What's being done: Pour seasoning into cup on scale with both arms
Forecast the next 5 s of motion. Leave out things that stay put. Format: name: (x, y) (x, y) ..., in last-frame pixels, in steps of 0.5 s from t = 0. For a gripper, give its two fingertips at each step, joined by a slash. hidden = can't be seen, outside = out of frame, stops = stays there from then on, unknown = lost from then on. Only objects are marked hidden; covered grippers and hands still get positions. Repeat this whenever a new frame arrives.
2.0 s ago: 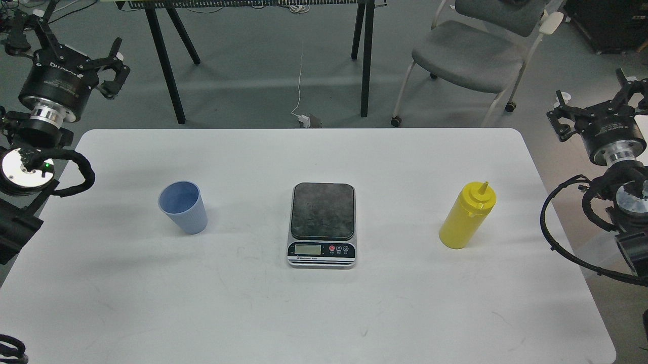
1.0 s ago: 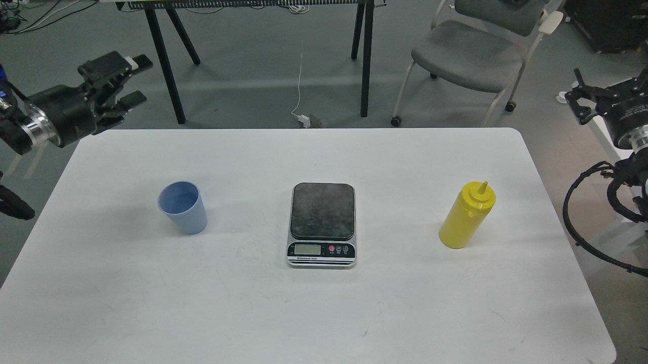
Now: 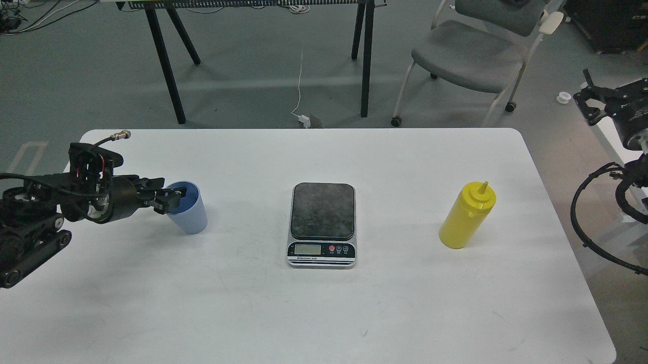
blue plastic cup: (183, 207) (194, 205) (283, 152) (322, 192) stops
yellow squeeze bottle: (467, 215) (467, 215) (467, 215) (467, 215) (467, 215) (467, 215) (467, 215) (462, 208) (461, 203) (461, 192) (413, 139)
robot's left gripper: (182, 189)/(170, 184) (184, 184)/(183, 184) (271, 123)/(271, 122) (321, 175)/(318, 173) (338, 166)/(311, 150) outside/(276, 28) outside/(241, 13) outside/(233, 7) outside/(234, 7) outside/(238, 9) outside/(232, 0)
robot's right gripper: outside/(590, 68) outside/(592, 69) outside/(607, 65) outside/(624, 68) outside/(622, 80) (591, 158)/(539, 180) (527, 225)/(482, 235) (489, 214)/(447, 223) (477, 201)/(437, 210) (473, 178)/(452, 181) (463, 73)/(441, 87)

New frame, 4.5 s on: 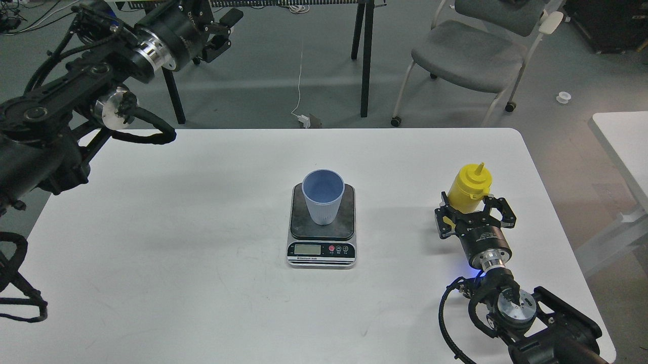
yellow squeeze bottle: (465, 196) (417, 144) (369, 92) (312, 104) (313, 111) (359, 75) (428, 70) (463, 110) (443, 160) (443, 188) (448, 212)
robot's left gripper: outside/(237, 9) outside/(234, 3) outside outside/(174, 1) outside outside outside/(184, 2) outside/(199, 8) outside/(198, 21) outside/(203, 27) outside/(210, 31)
robot's right gripper: (474, 181)/(451, 184) (471, 87)/(449, 99) (356, 58)/(358, 75) (289, 123)/(303, 117) (300, 137)/(313, 127) (323, 96)/(337, 92) (421, 42)/(415, 62) (466, 89)/(445, 103) (443, 152)/(422, 159) (447, 172)/(425, 179) (459, 194)/(436, 201)

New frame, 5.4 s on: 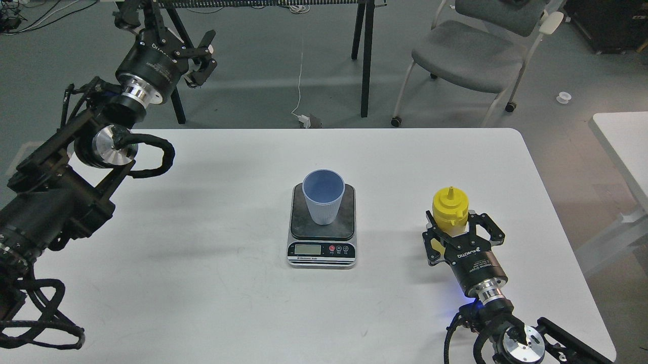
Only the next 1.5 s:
yellow squeeze bottle: (447, 220) (452, 225) (457, 230) (461, 234)
robot's left gripper: outside/(209, 31) outside/(209, 31) outside/(204, 27) outside/(187, 21)
robot's right gripper: (463, 202)/(429, 212) (478, 227)/(435, 238) (530, 232)/(483, 247) outside/(597, 100)

